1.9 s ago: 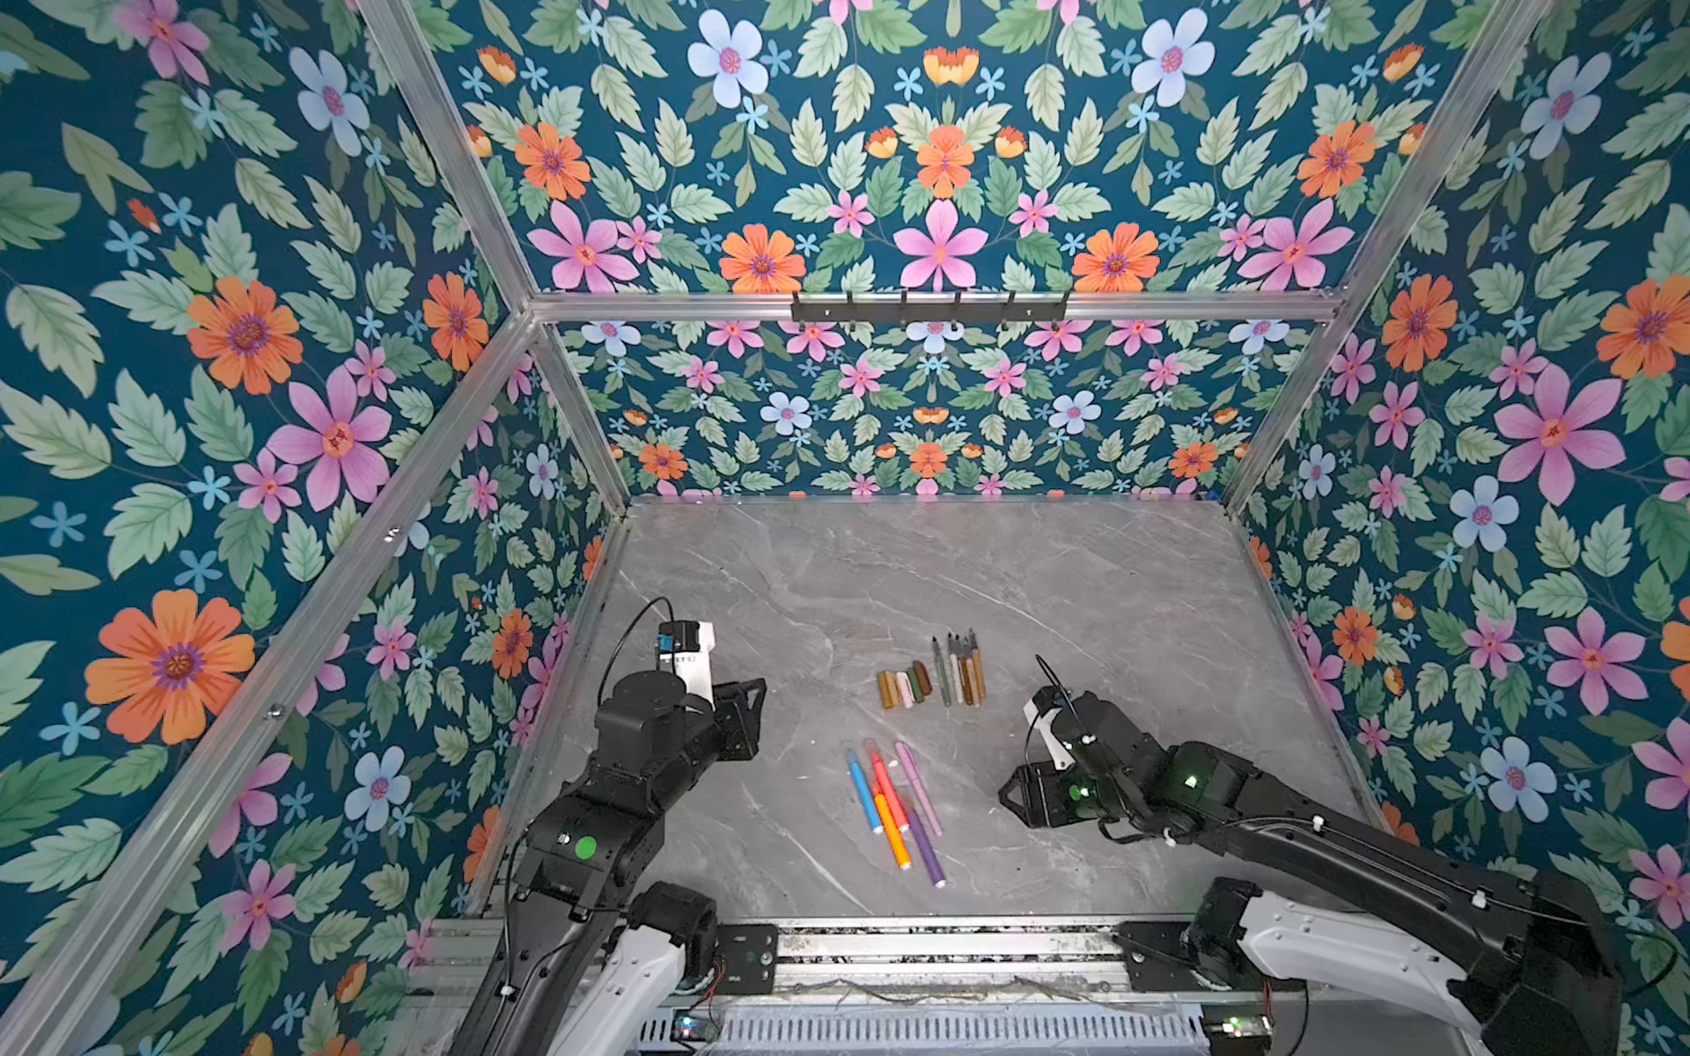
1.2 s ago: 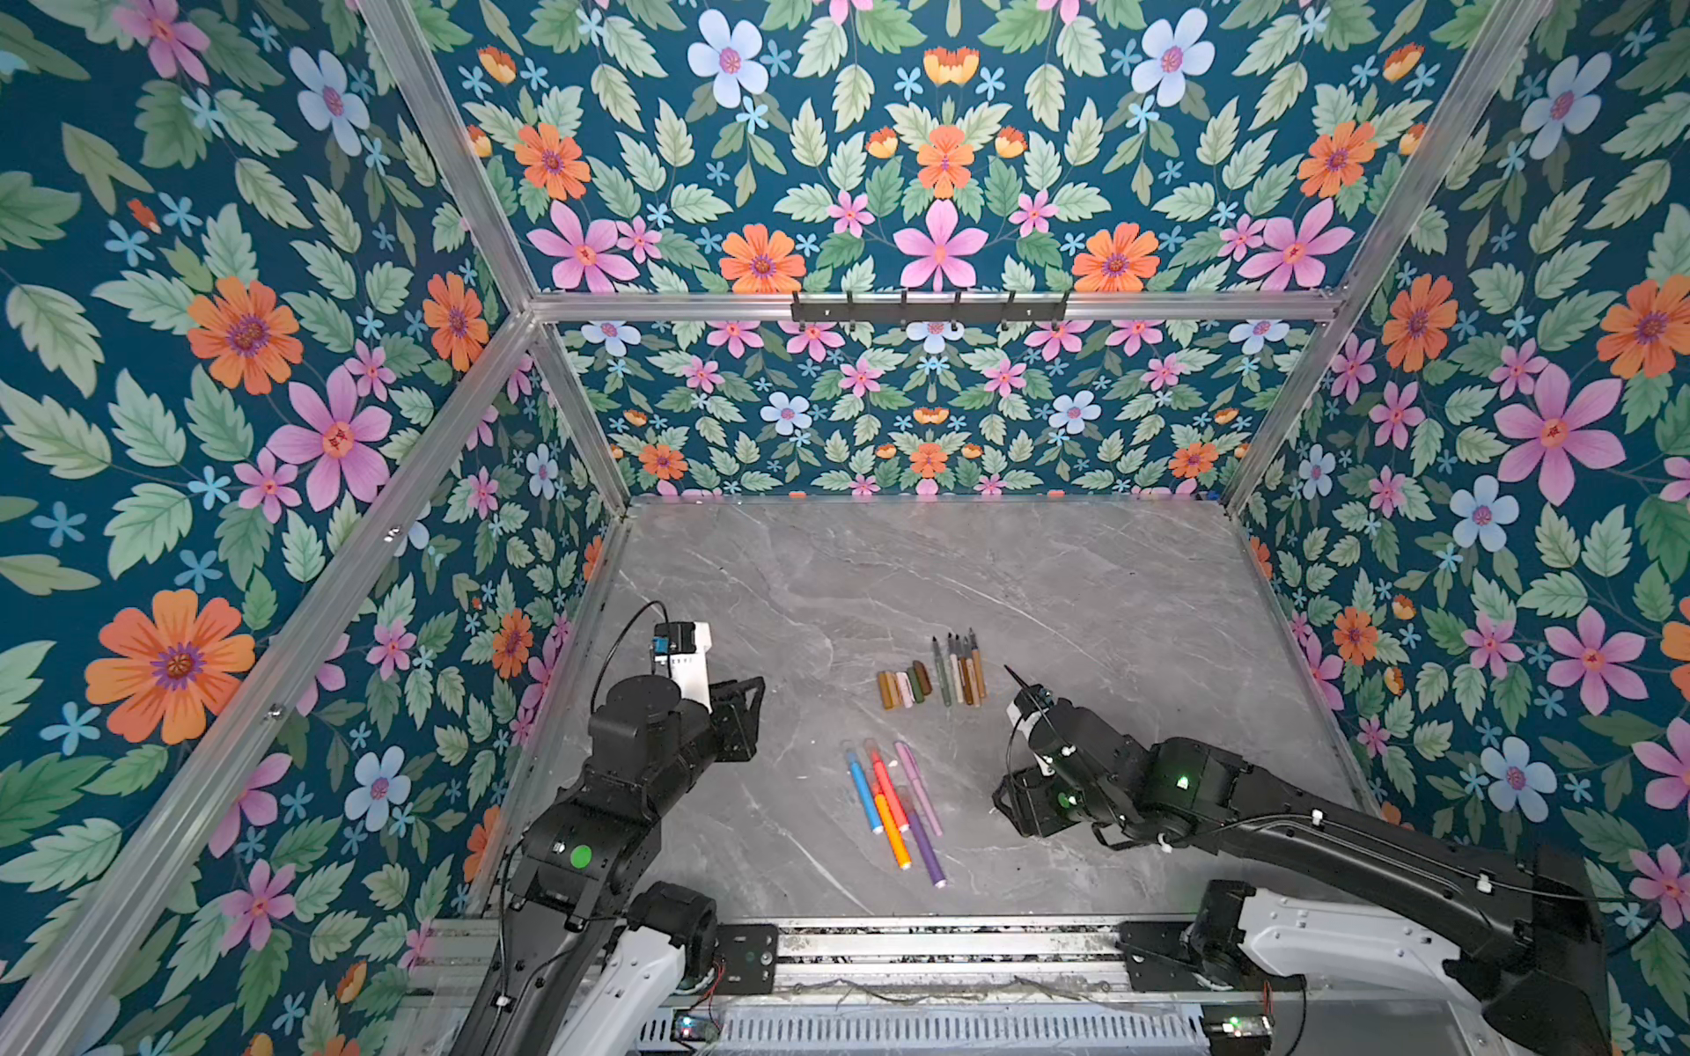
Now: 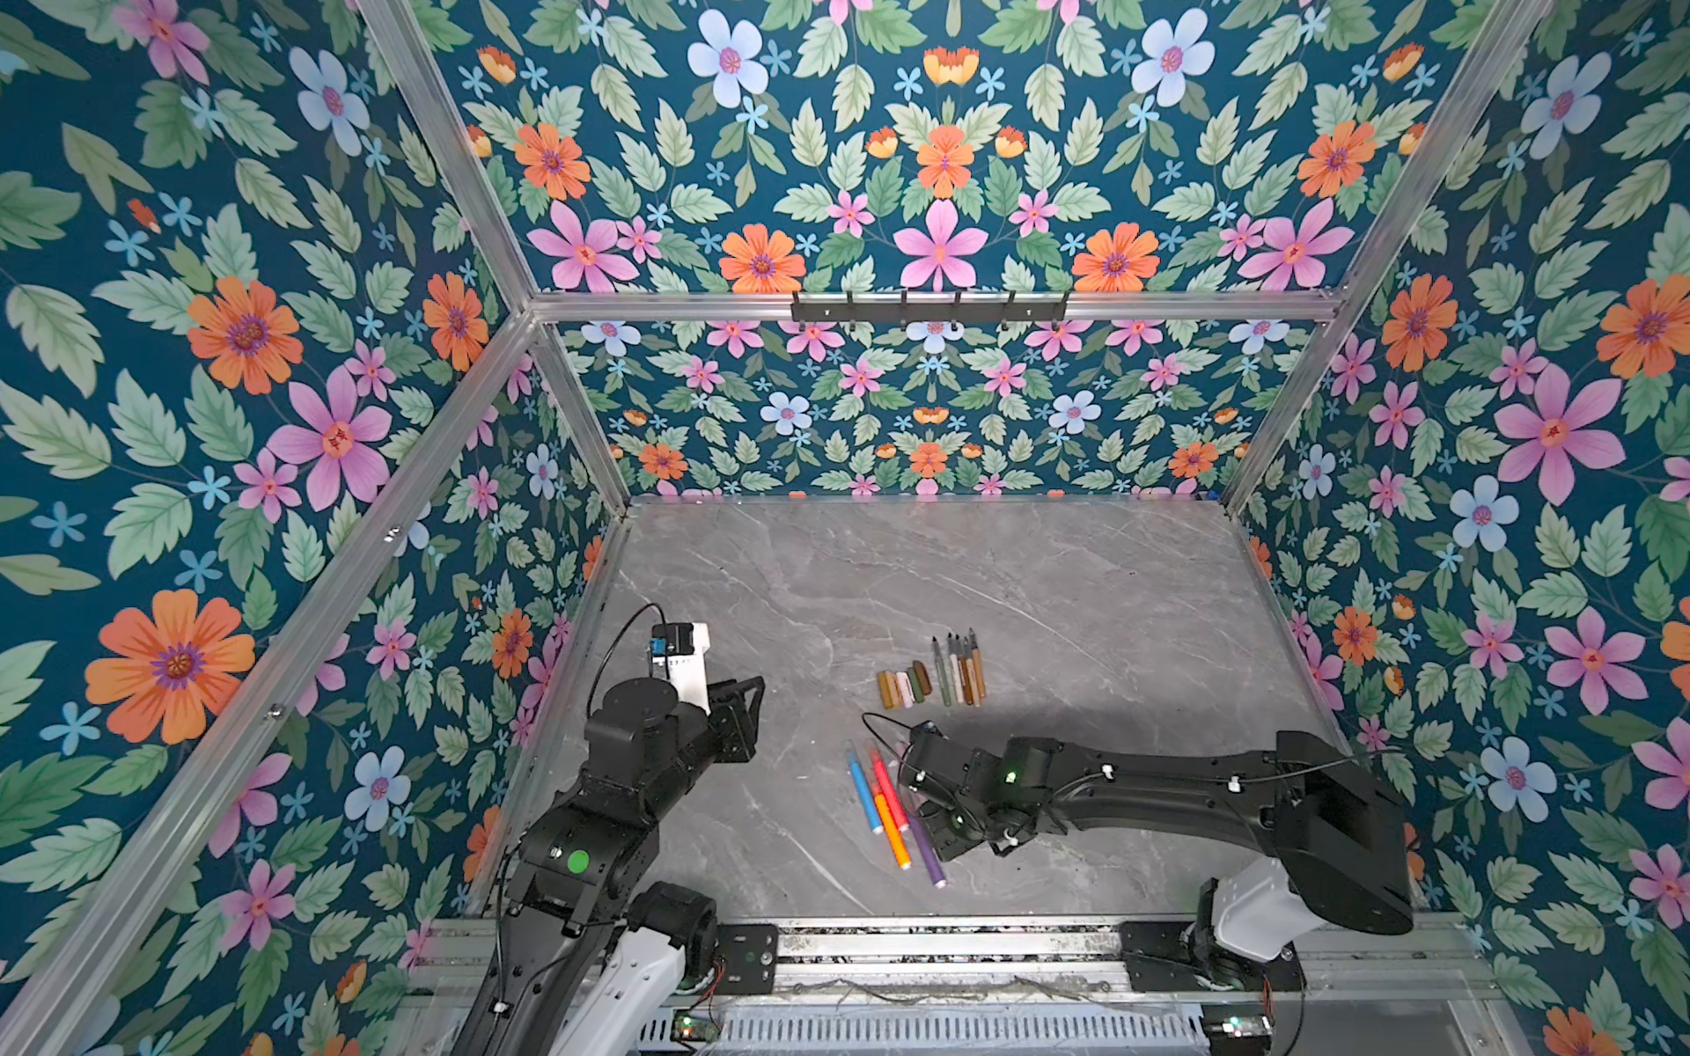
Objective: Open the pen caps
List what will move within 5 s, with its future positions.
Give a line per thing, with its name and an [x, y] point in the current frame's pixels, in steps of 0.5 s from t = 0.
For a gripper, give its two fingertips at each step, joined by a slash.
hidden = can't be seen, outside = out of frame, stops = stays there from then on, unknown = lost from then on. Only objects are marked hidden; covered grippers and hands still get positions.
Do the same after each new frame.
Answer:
pink pen body: [922, 795] hidden hidden hidden hidden [957, 784] stops
pink pen cap: [903, 758] hidden hidden hidden hidden [941, 743] stops
robot's left gripper: [739, 684]/[763, 683] [739, 684]/[763, 683] [741, 684]/[766, 683] [775, 689]/[798, 689] [892, 743]/[908, 739] [938, 753]/[956, 750] [950, 743]/[958, 742] stops
robot's right gripper: [931, 832]/[954, 819] [926, 821]/[944, 813] [944, 818]/[949, 816] [971, 820]/[975, 818] [972, 820]/[976, 819] [967, 818]/[970, 816] [973, 824]/[977, 823] [969, 820]/[985, 815] [960, 821]/[961, 821] stops

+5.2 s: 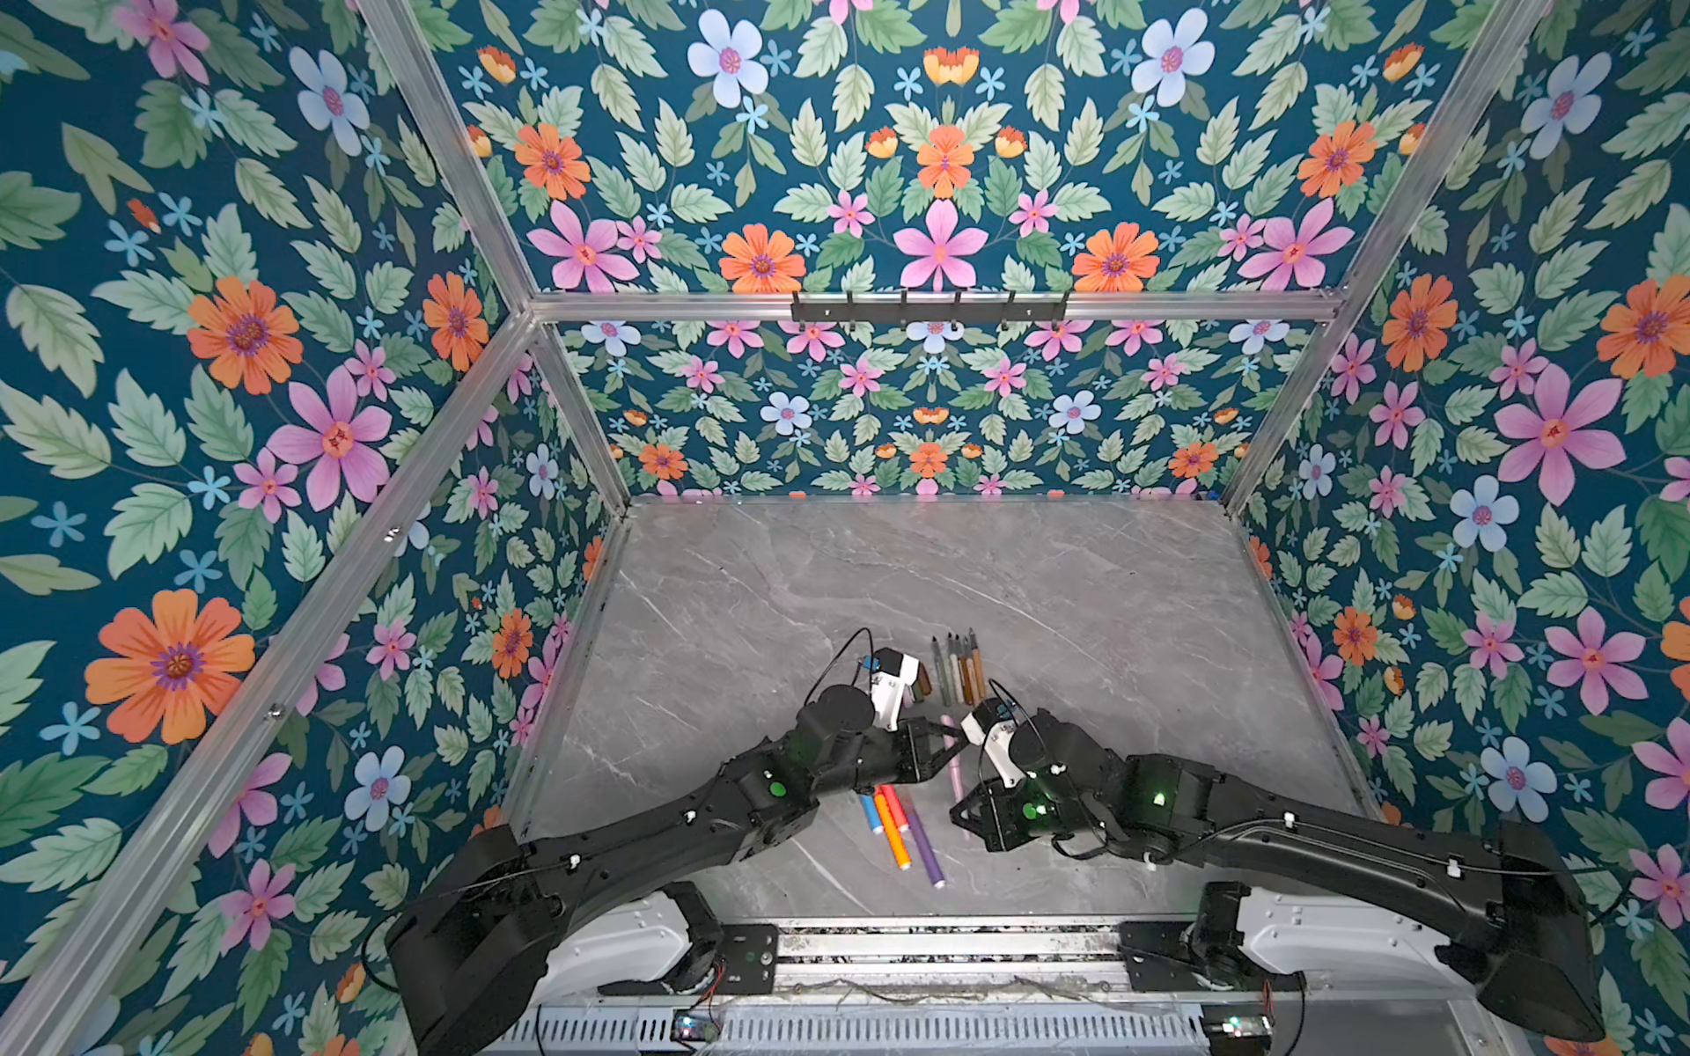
pink pen body: [959, 781] [959, 789] [955, 795] [971, 819] [1059, 825] [1081, 824] [1080, 824] [1080, 824] [1080, 824] [1079, 825] [1065, 774]
pink pen cap: [951, 734] [948, 734] [941, 706] [914, 617] [878, 663] [867, 686] [866, 695] stops
robot's left gripper: [962, 737]/[965, 737] [962, 738]/[965, 738] [958, 726]/[963, 725] [925, 611]/[930, 610] [881, 669]/[886, 668] [872, 691]/[878, 690] [864, 697]/[869, 696] [870, 697]/[875, 695] [867, 697]/[879, 691] [864, 683]/[875, 679] [788, 653]/[810, 653]
robot's right gripper: [954, 814]/[958, 813] [950, 802]/[964, 799] [943, 793]/[947, 793] [952, 824]/[956, 823] [1069, 845]/[1074, 845] [1076, 848]/[1081, 847] [1075, 845]/[1080, 845] [1075, 845]/[1080, 845] [1075, 846]/[1079, 845] [1074, 846]/[1079, 845] [1059, 813]/[1064, 813]

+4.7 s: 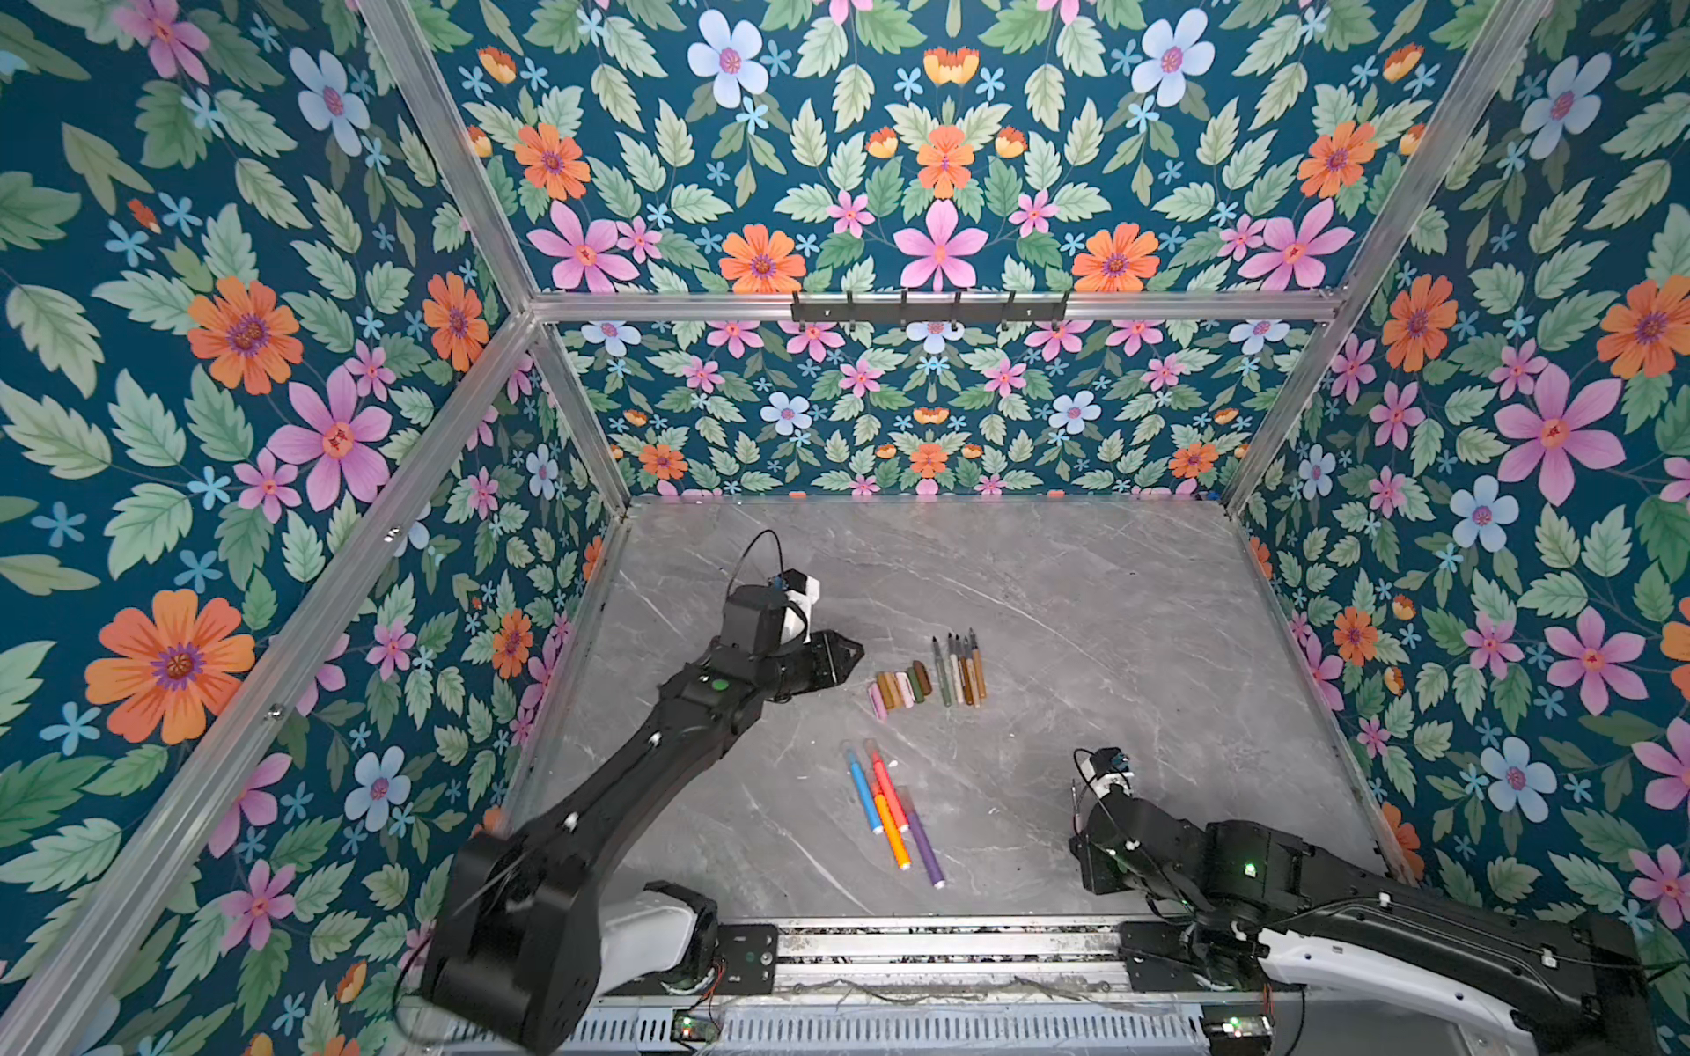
pink pen body: [1077, 826] [1056, 739] [996, 671] [985, 668] [982, 668] [982, 668] [982, 668] [982, 668] [982, 668] [982, 668] hidden
robot's left gripper: [850, 654]/[862, 650] [772, 688]/[793, 689] [760, 696]/[781, 697] stops
robot's right gripper: [1073, 847]/[1078, 847] [1047, 748]/[1051, 749] [993, 677]/[997, 677] [986, 671]/[994, 672] [985, 672]/[1003, 675] [969, 674]/[995, 681] [965, 672]/[991, 680] [947, 672]/[1004, 660] [951, 685]/[1006, 661] [949, 687]/[1005, 663] [957, 733]/[1008, 710]

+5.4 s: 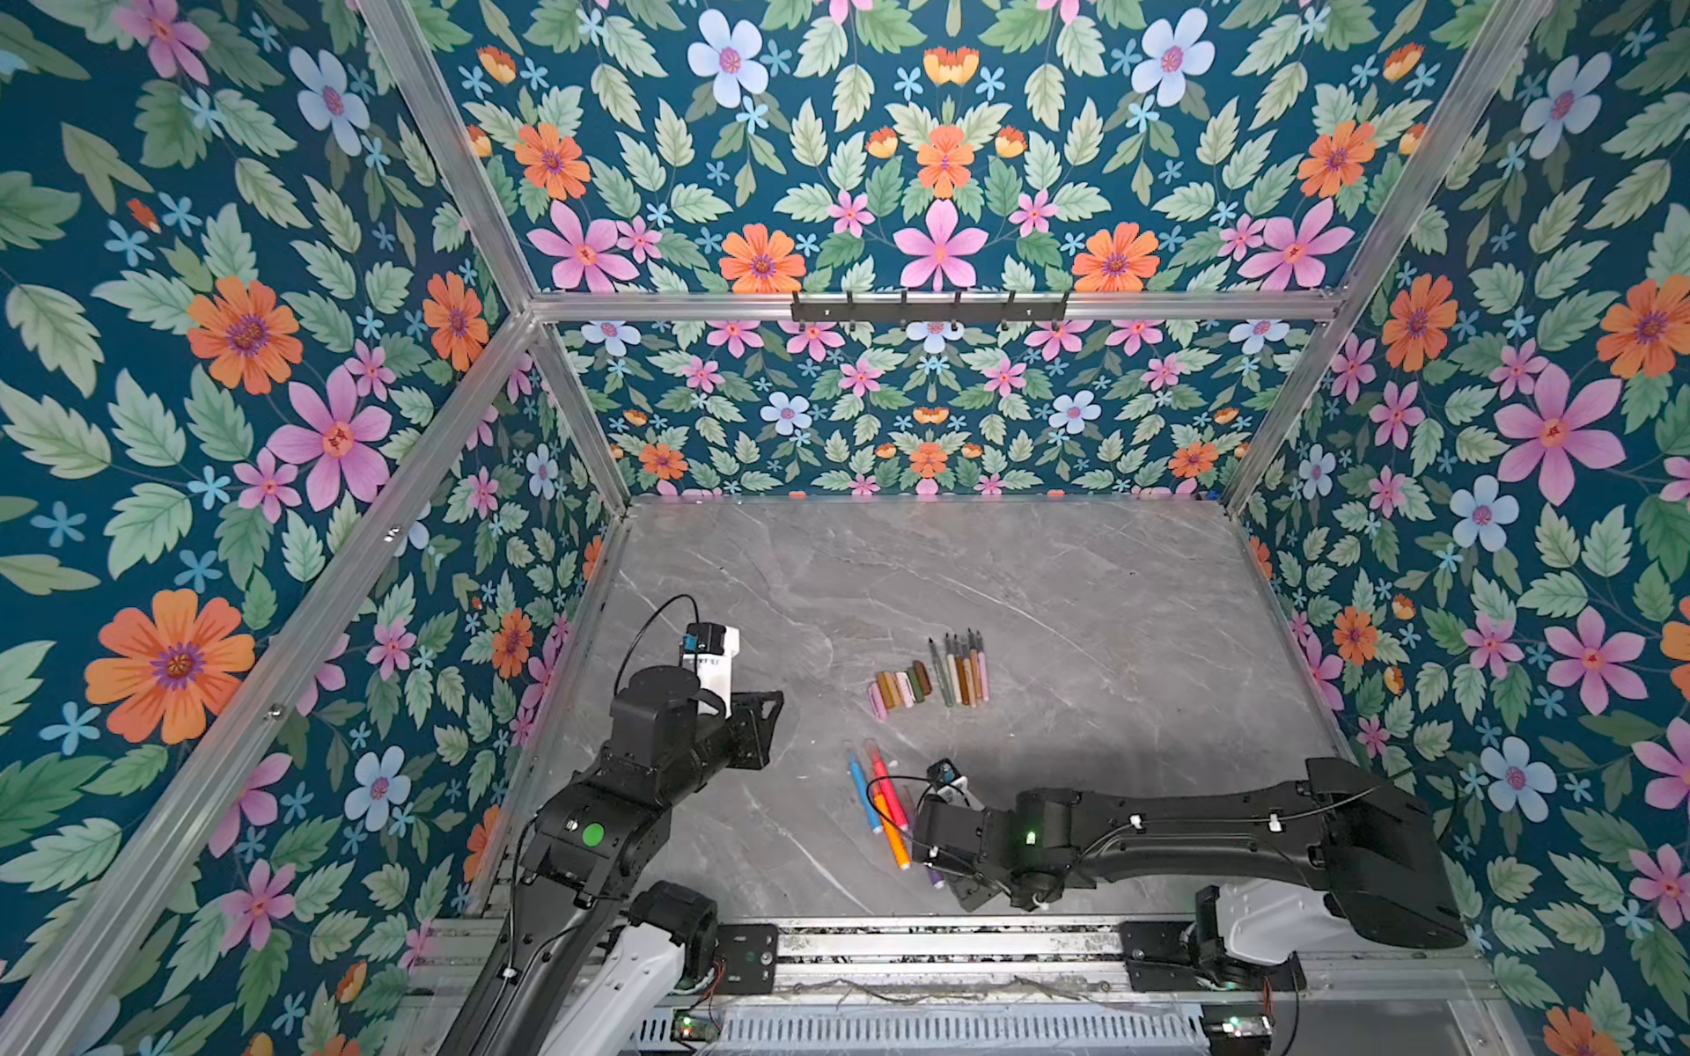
purple marker: [922, 840] hidden hidden hidden hidden [969, 824] [960, 814] stops
translucent marker cap: [900, 795] hidden hidden hidden hidden [953, 776] [944, 765] [943, 752] [927, 763] [943, 755] [941, 758]
robot's left gripper: [766, 698]/[784, 699] [766, 698]/[783, 699] [766, 698]/[783, 699] [765, 698]/[783, 699] [770, 698]/[788, 699] [821, 736]/[833, 733] [895, 761]/[907, 759] [920, 760]/[937, 758] [930, 746]/[946, 744] stops
robot's right gripper: [957, 866]/[978, 853] [918, 871]/[939, 859] [919, 878]/[941, 866] [934, 869]/[938, 867] [970, 861]/[976, 859] [967, 842]/[973, 840] [949, 841]/[955, 838] [958, 840]/[963, 838] [944, 842]/[949, 840] [957, 832]/[962, 829] [956, 828]/[982, 818]

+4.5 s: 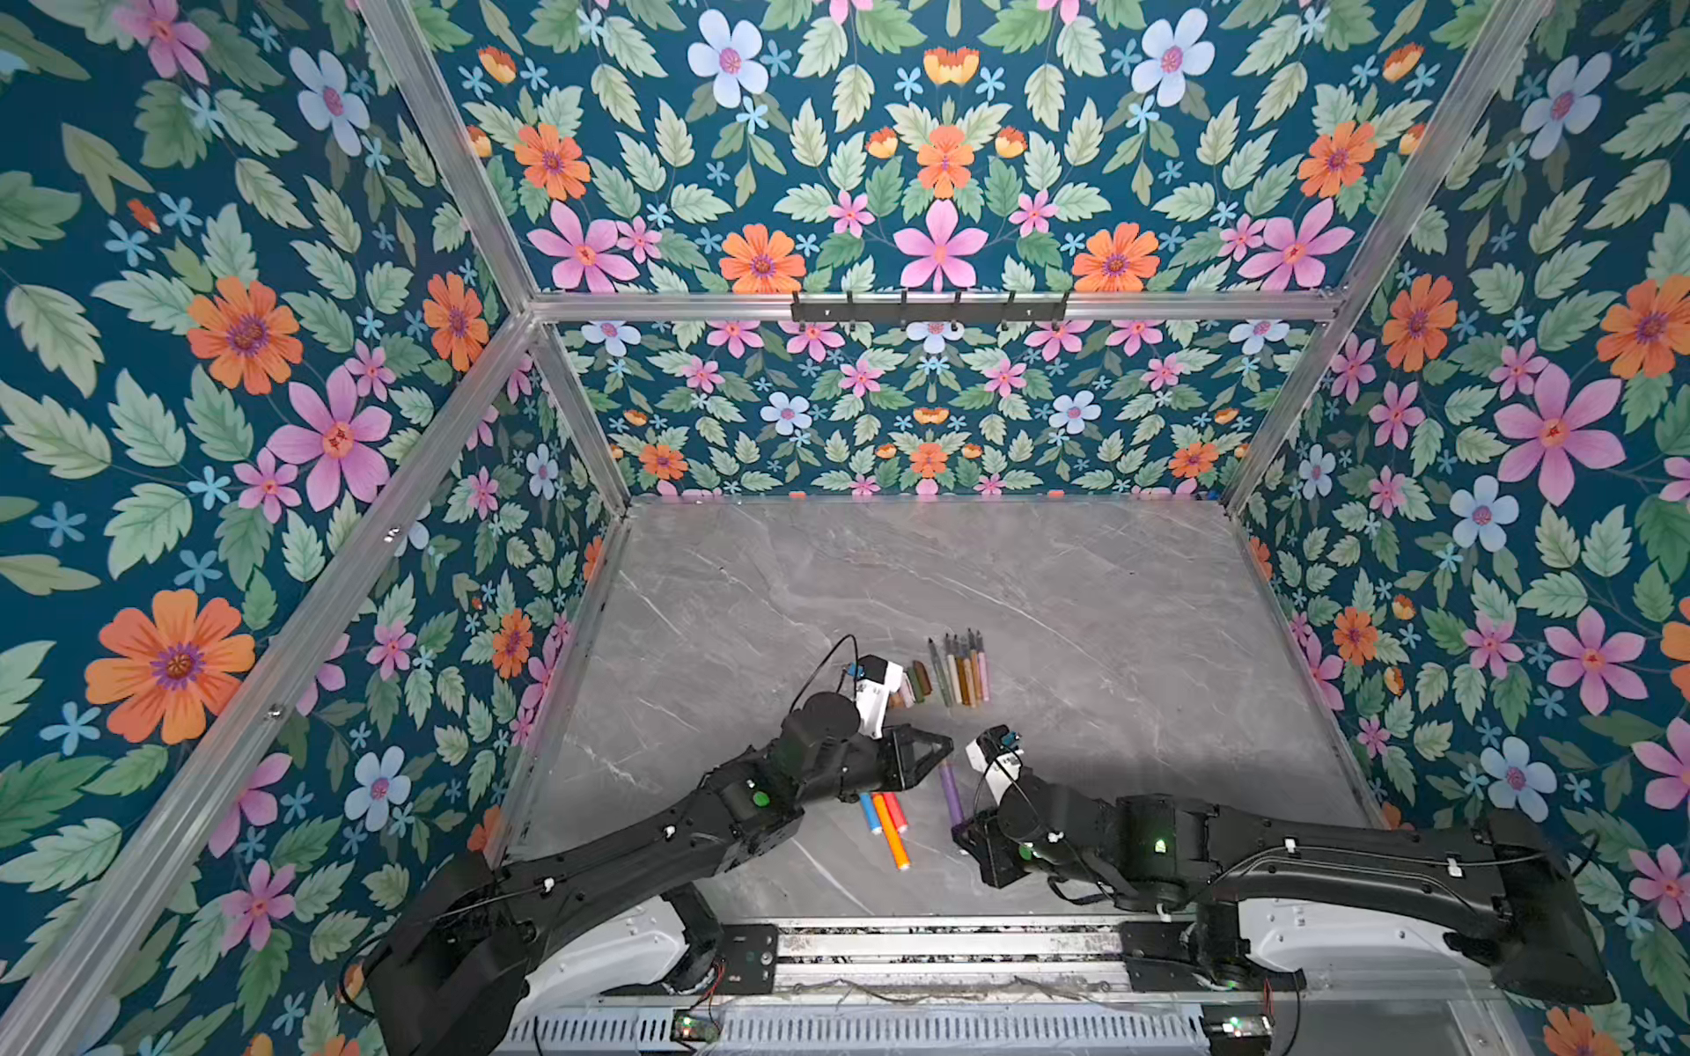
purple marker: [953, 805] [952, 808] [951, 808] [949, 800] [958, 802] [986, 815] [1023, 814] stops
translucent marker cap: [943, 755] [941, 758] [943, 758] [942, 744] [929, 695] [904, 665] [913, 731] [917, 759] stops
robot's left gripper: [943, 743]/[947, 742] [939, 750]/[943, 749] [943, 750]/[948, 749] [943, 746]/[948, 745] [893, 622]/[898, 620] [889, 687]/[894, 685] [916, 745]/[922, 744] [902, 756]/[909, 756] [904, 753]/[917, 752] [911, 748]/[924, 746] [899, 769]/[928, 765]
robot's right gripper: [957, 832]/[962, 829] [956, 828]/[982, 818] [938, 823]/[968, 810] [947, 820]/[948, 819] [943, 841]/[950, 838] [986, 830]/[993, 828] [1027, 833]/[1035, 833] stops

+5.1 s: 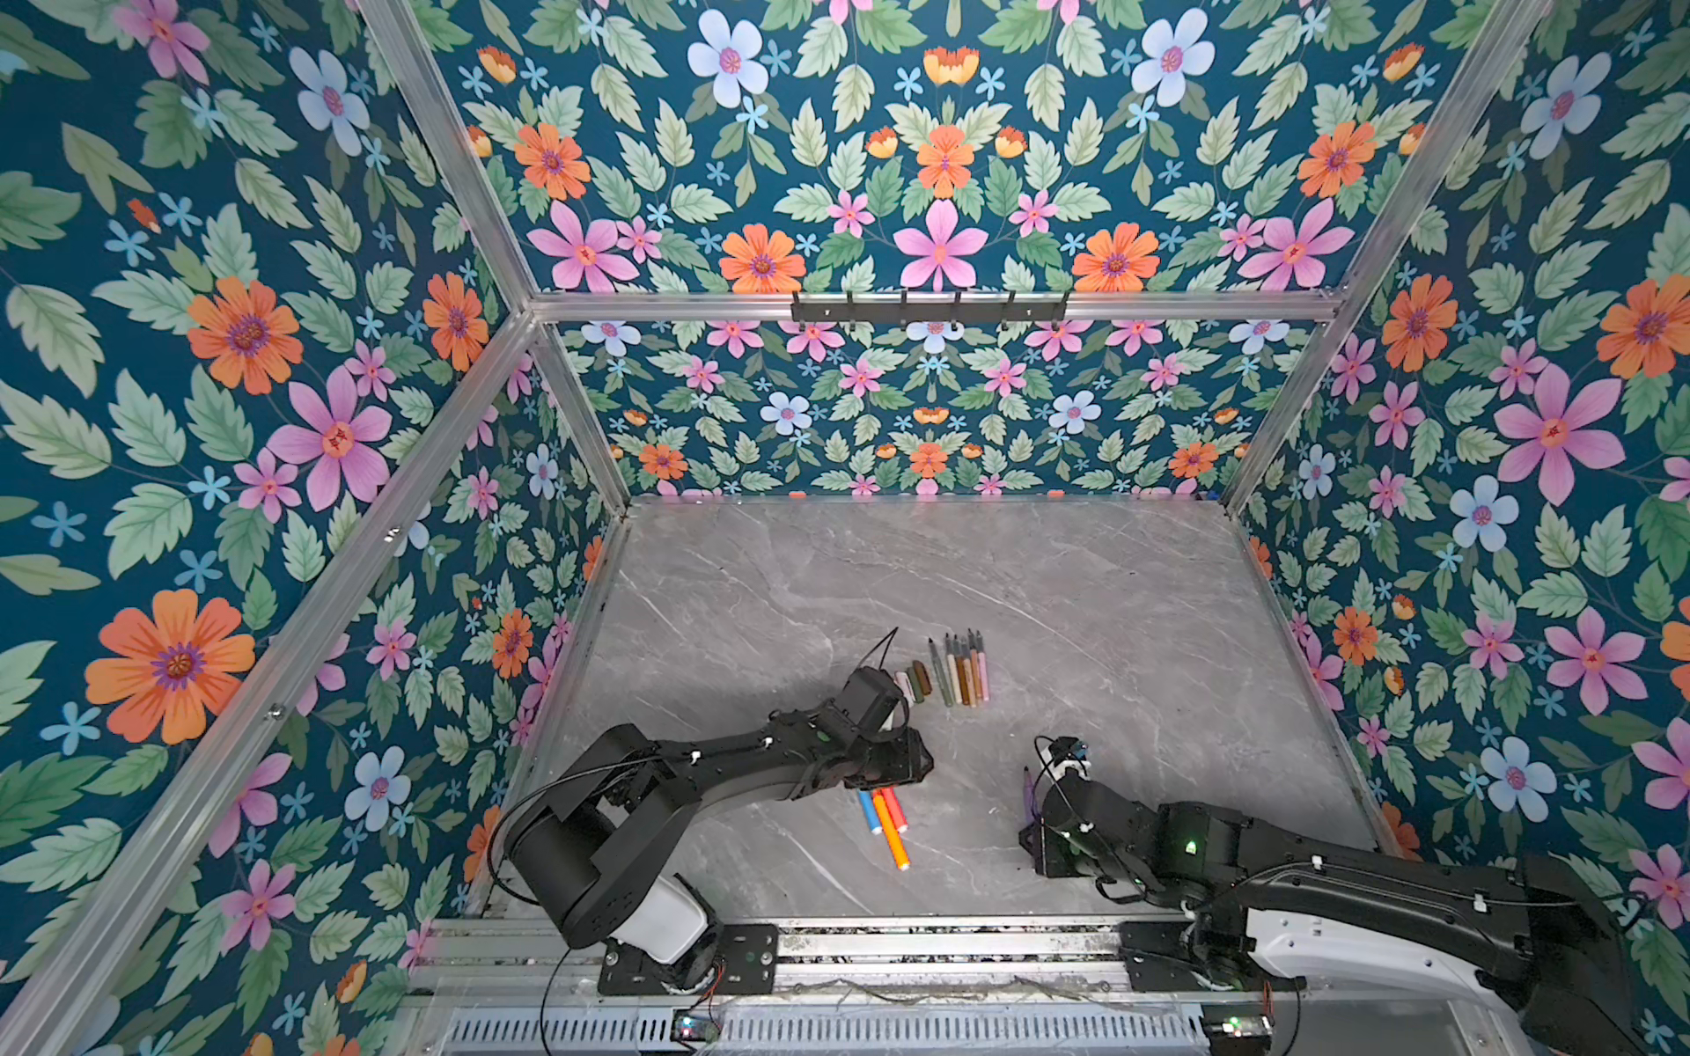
purple marker: [1035, 816] [1032, 816] [1032, 816] [1029, 812] [1000, 784] [967, 758] [954, 750] [955, 752] [956, 752] [956, 752] hidden
robot's left gripper: [902, 768]/[931, 764] [912, 770]/[940, 764] [920, 771]/[947, 765] [924, 769]/[951, 763] [858, 683]/[888, 683] [757, 696]/[793, 696] stops
robot's right gripper: [1023, 840]/[1030, 840] [1022, 840]/[1029, 840] [1022, 841]/[1029, 841] [1022, 842]/[1030, 842] [1002, 812]/[1009, 811] [960, 777]/[968, 777] [954, 769]/[962, 769] [955, 769]/[968, 769] [957, 769]/[977, 769] [954, 762]/[984, 760] [934, 774]/[963, 768]

